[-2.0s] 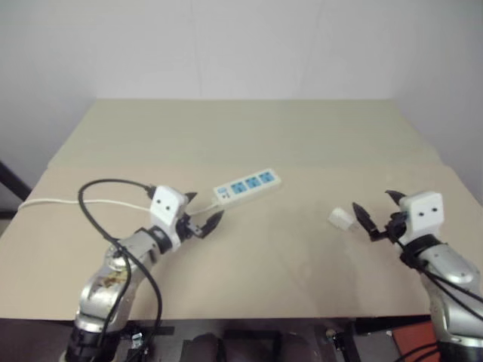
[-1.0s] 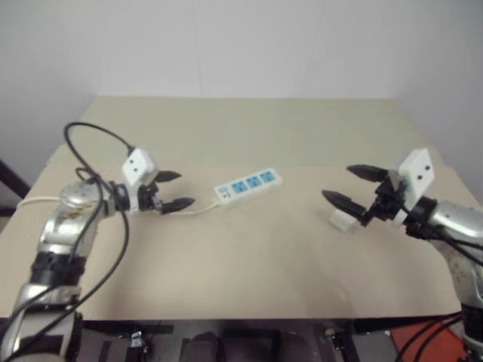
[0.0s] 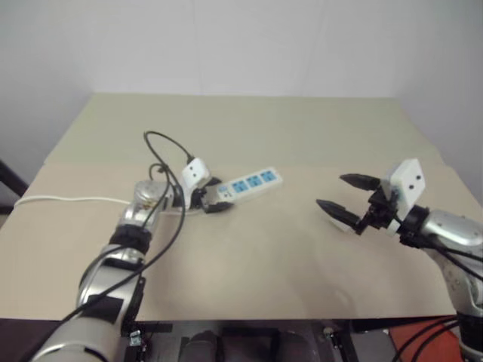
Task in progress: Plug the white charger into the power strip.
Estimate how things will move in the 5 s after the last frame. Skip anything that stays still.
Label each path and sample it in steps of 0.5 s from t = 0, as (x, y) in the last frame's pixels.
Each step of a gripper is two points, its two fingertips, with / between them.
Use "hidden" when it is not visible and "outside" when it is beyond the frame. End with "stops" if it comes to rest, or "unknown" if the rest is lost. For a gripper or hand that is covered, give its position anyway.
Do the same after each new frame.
white power strip with blue sockets: (248, 187) (248, 187) (248, 187) (248, 185) (247, 184) (261, 205) (277, 226) (281, 234) (285, 238) stops
left gripper: (234, 204)/(223, 182) (237, 205)/(225, 184) (239, 204)/(226, 185) (237, 201)/(226, 185) (237, 201)/(226, 185) (245, 220)/(236, 199) (254, 240)/(247, 215) (259, 250)/(253, 222) (261, 253)/(256, 224) (263, 251)/(258, 223) (264, 251)/(260, 222)
right gripper: (315, 200)/(339, 177) (319, 198)/(343, 175) (324, 198)/(349, 173) (323, 197)/(349, 173) (325, 195)/(351, 172) (329, 195)/(356, 172) (335, 195)/(362, 173) (337, 195)/(365, 173) (344, 196)/(372, 174) (359, 176)/(389, 158) (349, 195)/(375, 178)

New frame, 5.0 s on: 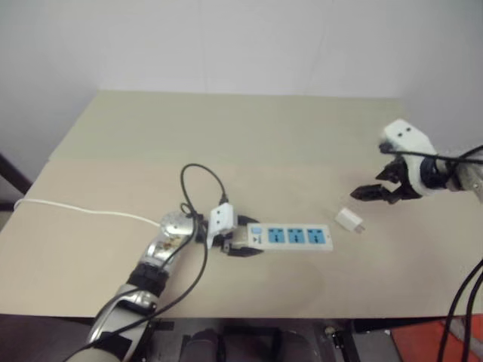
white power strip with blue sockets: (289, 237) (289, 237) (289, 237) (288, 237) (287, 237) (286, 237) (285, 238) (284, 238) (281, 239) (278, 239) (278, 236)
white charger: (348, 220) (348, 220) (348, 220) (348, 220) (348, 220) (346, 219) (340, 204) (334, 190) (310, 183) (289, 189) (279, 199)
left gripper: (264, 251)/(260, 222) (264, 251)/(260, 222) (264, 251)/(260, 222) (263, 251)/(259, 222) (262, 252)/(257, 223) (260, 252)/(256, 223) (259, 252)/(255, 223) (258, 253)/(254, 223) (255, 253)/(252, 224) stops
right gripper: (349, 195)/(375, 178) (338, 195)/(357, 179) (335, 210)/(349, 194) (337, 213)/(351, 198) (334, 221)/(349, 207) (331, 219)/(343, 209) (328, 202)/(338, 194) (325, 186)/(333, 179) (304, 179)/(312, 172) (286, 186)/(292, 177) (277, 196)/(283, 186)

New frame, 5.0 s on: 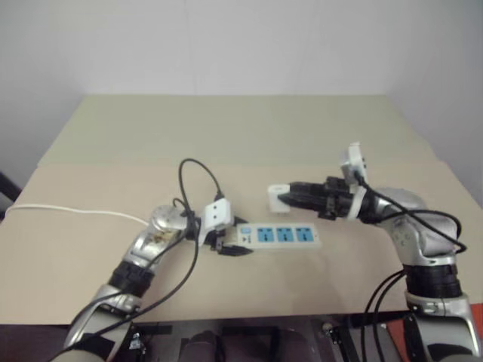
white power strip with blue sockets: (278, 236) (278, 235) (275, 237) (272, 238) stops
white charger: (279, 199) (269, 209) (258, 219) (255, 220) (256, 222) (257, 223) stops
left gripper: (254, 251)/(249, 222) (254, 251)/(249, 222) (251, 250)/(246, 222) (247, 253)/(242, 223) stops
right gripper: (277, 196)/(283, 186) (266, 208)/(272, 196) (257, 219)/(261, 206) (254, 219)/(258, 207) (255, 221)/(258, 209) (256, 224)/(258, 211) (255, 226)/(257, 213) stops

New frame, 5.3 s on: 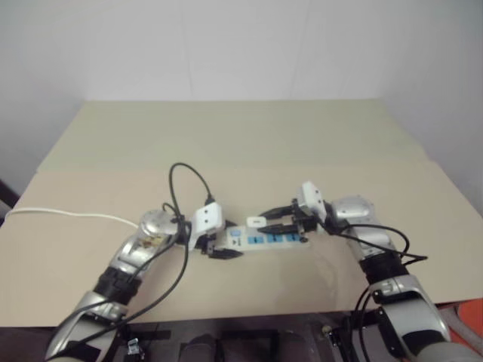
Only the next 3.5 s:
left gripper: (244, 254)/(239, 225) (245, 254)/(240, 225) (246, 253)/(241, 225) (247, 253)/(241, 224) (245, 256)/(240, 225) (234, 242)/(231, 213) (222, 235)/(215, 204) (216, 235)/(208, 204)
right gripper: (257, 230)/(257, 216) (257, 238)/(258, 216) (257, 248)/(259, 216) (266, 241)/(265, 211) (279, 230)/(280, 201) (289, 225)/(291, 197) (315, 221)/(321, 194) (343, 230)/(355, 207)

